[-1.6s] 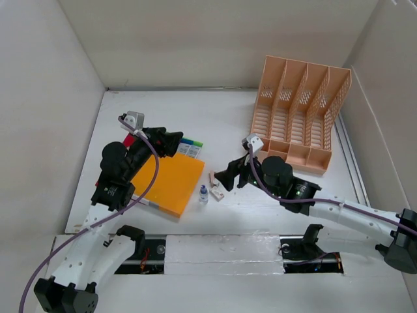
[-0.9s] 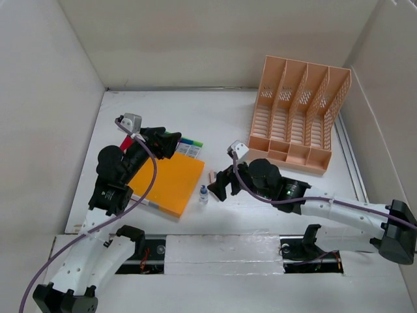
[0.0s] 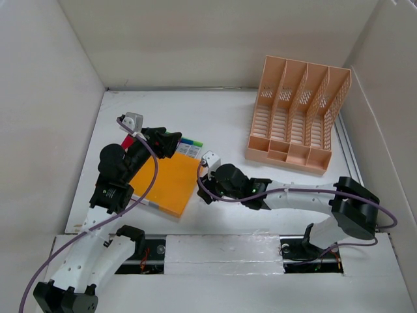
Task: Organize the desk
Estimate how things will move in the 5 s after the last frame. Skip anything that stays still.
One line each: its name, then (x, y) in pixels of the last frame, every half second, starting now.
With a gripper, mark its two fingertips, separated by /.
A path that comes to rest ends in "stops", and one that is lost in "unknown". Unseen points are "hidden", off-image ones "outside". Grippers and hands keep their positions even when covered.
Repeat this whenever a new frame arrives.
small bottle with blue cap: hidden hidden (212, 180) (244, 135) (262, 136) (260, 143) hidden hidden (259, 144) stops
robot's right gripper: (197, 192)/(206, 184) (200, 188)/(204, 184) (202, 175)/(206, 173) (249, 122)/(255, 122) (265, 125)/(270, 126) (261, 135)/(266, 136) (254, 140)/(266, 143) (245, 146)/(246, 146) (213, 180)/(226, 177) (211, 176)/(218, 174) (230, 153)/(238, 154)

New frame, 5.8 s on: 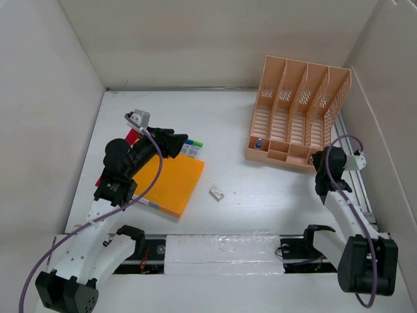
small white staple box: (217, 193) (217, 193) (217, 193) (217, 193) (217, 193) (217, 193) (217, 193) (217, 193) (217, 192) (222, 186) (290, 154)
robot's left gripper: (174, 130)/(186, 134) (173, 129)/(185, 134) (172, 129)/(185, 134) (172, 128)/(185, 133) (171, 128)/(184, 132) (171, 128)/(183, 133) (170, 128)/(183, 133) (170, 128)/(183, 133) (170, 128)/(183, 133) (171, 128)/(183, 133) (182, 135)/(192, 142)
robot's right gripper: (320, 152)/(322, 158) (320, 153)/(321, 162) (320, 146)/(322, 156) (275, 154)/(275, 154) (210, 175)/(220, 171) (206, 191)/(215, 185) (207, 190)/(215, 185) (207, 189)/(217, 183) (209, 189)/(216, 185) (214, 181)/(219, 178) (295, 138)/(300, 143)

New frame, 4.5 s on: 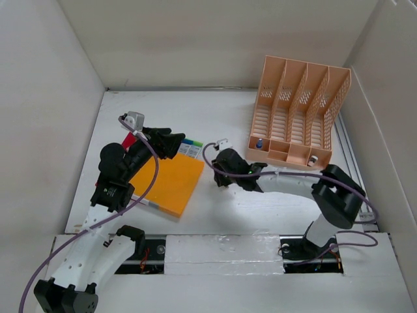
small white staple box: (222, 186) (294, 152) hidden hidden hidden hidden (323, 161) stops
robot's left gripper: (171, 129)/(184, 133) (183, 136)/(193, 143) (178, 149)/(187, 163) (177, 163)/(184, 178) (176, 164)/(185, 179) (178, 165)/(186, 179) (178, 160)/(187, 170) (169, 150)/(179, 151) (175, 153)/(186, 153) (174, 152)/(185, 152) (175, 154)/(190, 154)
robot's right gripper: (216, 178)/(221, 175) (302, 139)/(306, 144) (340, 151)/(343, 157) (338, 149)/(341, 155) (332, 150)/(335, 156) (330, 149)/(334, 158) (300, 139)/(302, 141) (230, 160)/(234, 161) (192, 180)/(203, 181) (189, 181)/(192, 182) (195, 178)/(196, 178)

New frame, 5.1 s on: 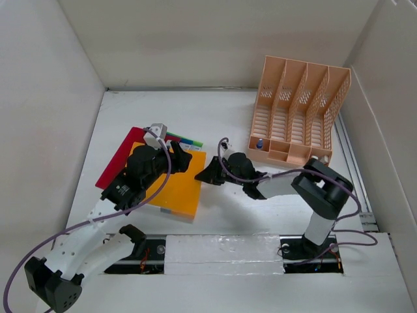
orange folder: (164, 177) (183, 167) (205, 151) (204, 154) (200, 156) (192, 170) (199, 176) (200, 173) (202, 165) (206, 158) (212, 153)
robot's left gripper: (176, 154)/(191, 155) (179, 147)/(198, 149) (173, 143)/(193, 143) (191, 136)/(212, 136) (194, 121)/(215, 133) (212, 113)/(223, 129) (205, 110)/(214, 126) (205, 109)/(213, 126) (215, 127)/(220, 141) (219, 135)/(220, 146) (222, 141)/(222, 142)
robot's right gripper: (196, 177)/(197, 177) (212, 165)/(213, 164) (233, 151)/(235, 151) (233, 153)/(234, 153) (227, 153)/(228, 152) (228, 159)/(229, 159) (230, 158)/(231, 157) (229, 157)/(230, 156) (230, 147)/(230, 146) (231, 129)/(231, 128) (231, 125)/(231, 124)

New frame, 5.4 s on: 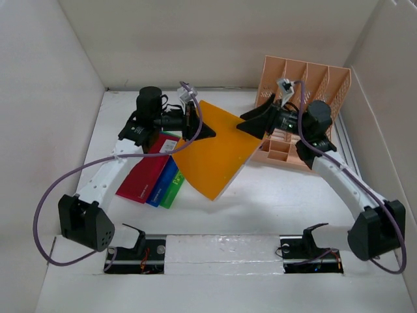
orange folder: (216, 149) (221, 147) (226, 146) (228, 139) (253, 117) (299, 97) (330, 87) (333, 86) (324, 92) (325, 94) (320, 95)
robot's left gripper: (216, 133)/(217, 134) (215, 128)/(215, 129) (215, 129)/(215, 131) (211, 122)/(211, 124) (197, 112)/(208, 122) (187, 111)/(200, 122) (189, 115)/(202, 125) stops
robot's right gripper: (237, 124)/(240, 116) (263, 130)/(275, 123) (238, 161)/(241, 148) (228, 153)/(228, 151) (243, 136)/(245, 135) (295, 108)/(297, 109) (344, 95)/(346, 96) (326, 98)/(329, 99) (322, 103)/(325, 104) (319, 104)/(322, 105) (315, 102)/(318, 103)

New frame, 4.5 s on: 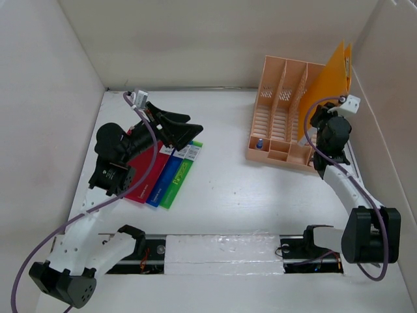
orange folder: (324, 95) (320, 95) (319, 97) (314, 100) stops
robot's left gripper: (190, 116)/(203, 126) (191, 116)/(204, 125) (191, 116)/(204, 126) (191, 116)/(204, 126) (190, 116)/(203, 125) (183, 114)/(199, 118) (184, 110)/(185, 110) (145, 114)/(146, 113) (134, 130)/(135, 128) (136, 136)/(137, 135) (140, 133)/(141, 132)
robot's right gripper: (319, 104)/(322, 105) (315, 102)/(318, 103) (313, 107)/(315, 108) (309, 108)/(317, 112) (308, 103)/(323, 111) (295, 106)/(295, 106) (201, 143)/(201, 143) (174, 152)/(184, 150) (167, 156)/(175, 155) (168, 155)/(168, 155) (175, 158)/(175, 158)

